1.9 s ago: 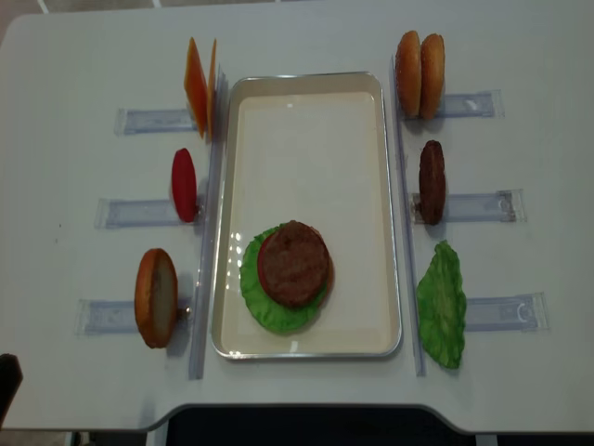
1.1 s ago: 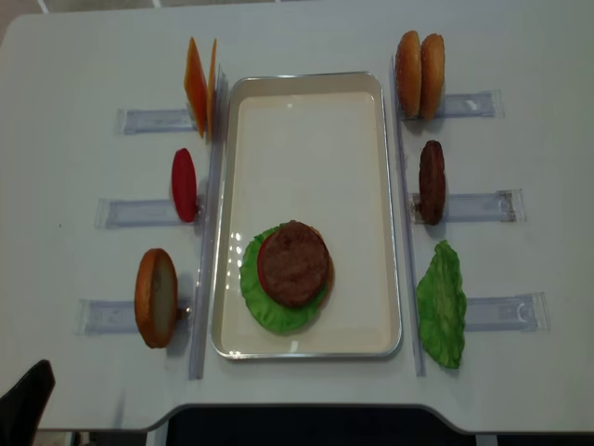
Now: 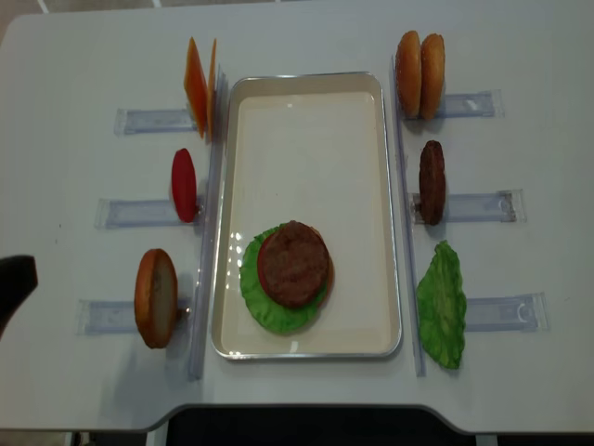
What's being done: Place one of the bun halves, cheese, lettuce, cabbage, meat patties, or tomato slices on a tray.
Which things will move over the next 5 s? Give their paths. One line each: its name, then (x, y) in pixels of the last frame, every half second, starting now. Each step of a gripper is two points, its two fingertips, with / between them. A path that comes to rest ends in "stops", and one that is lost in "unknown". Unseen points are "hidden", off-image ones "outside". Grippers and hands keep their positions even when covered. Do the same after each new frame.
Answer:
black robot gripper: (32, 259)/(30, 257) (45, 139)/(5, 147) (69, 66)/(7, 74) (88, 16)/(26, 24) outside outside outside outside (236, 44)/(189, 41) (239, 58)/(194, 55) (243, 78)/(200, 74)

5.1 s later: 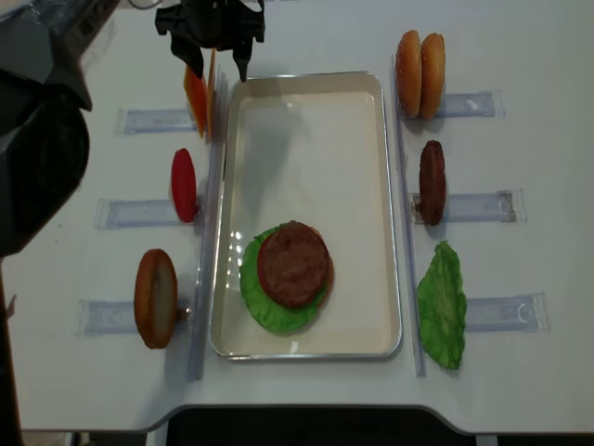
orange cheese slice: (212, 91) (212, 91) (212, 95) (212, 97) (214, 89) (215, 71) (210, 75) (211, 104) (213, 133) (237, 156) (265, 206)
black robot gripper: (243, 81)/(200, 77) (241, 82)/(199, 78) (230, 84)/(207, 82) (223, 84)/(213, 83) (221, 74)/(215, 73) (216, 55)/(211, 54) (210, 62)/(204, 61) (209, 91)/(205, 92) (209, 120)/(205, 122) (230, 144)/(227, 147) (254, 194)/(252, 198)

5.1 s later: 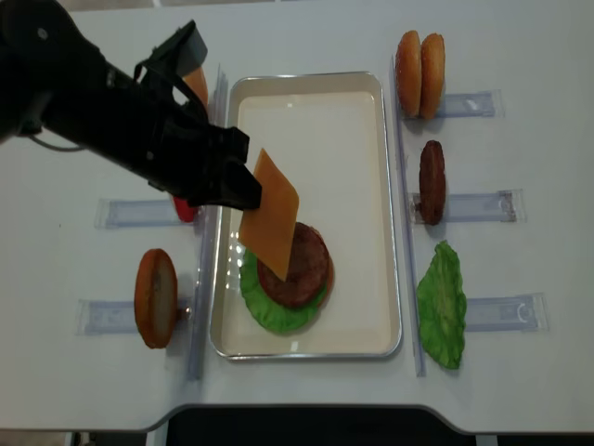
orange cheese slice: (269, 215) (296, 234) (297, 239) (297, 245) (293, 255) (289, 261) (285, 267) stops
black robot gripper: (258, 203)/(256, 207) (283, 228)/(282, 232) (285, 231)/(284, 235) (286, 236)/(285, 240) (281, 247)/(280, 251) (276, 250)/(279, 255) (260, 249)/(268, 254) (212, 242)/(220, 245) (155, 239)/(163, 242) (106, 218)/(112, 221) (45, 203)/(50, 203)

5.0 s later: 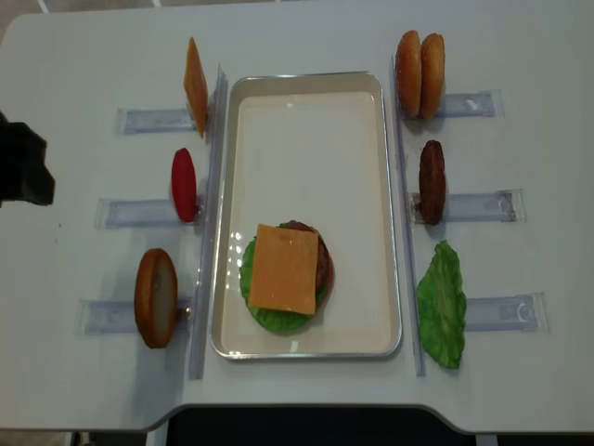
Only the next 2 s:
black robot gripper: (45, 203)/(50, 203) (19, 284)/(20, 284) (32, 346)/(28, 344) (42, 391)/(39, 389) (41, 361)/(36, 359)

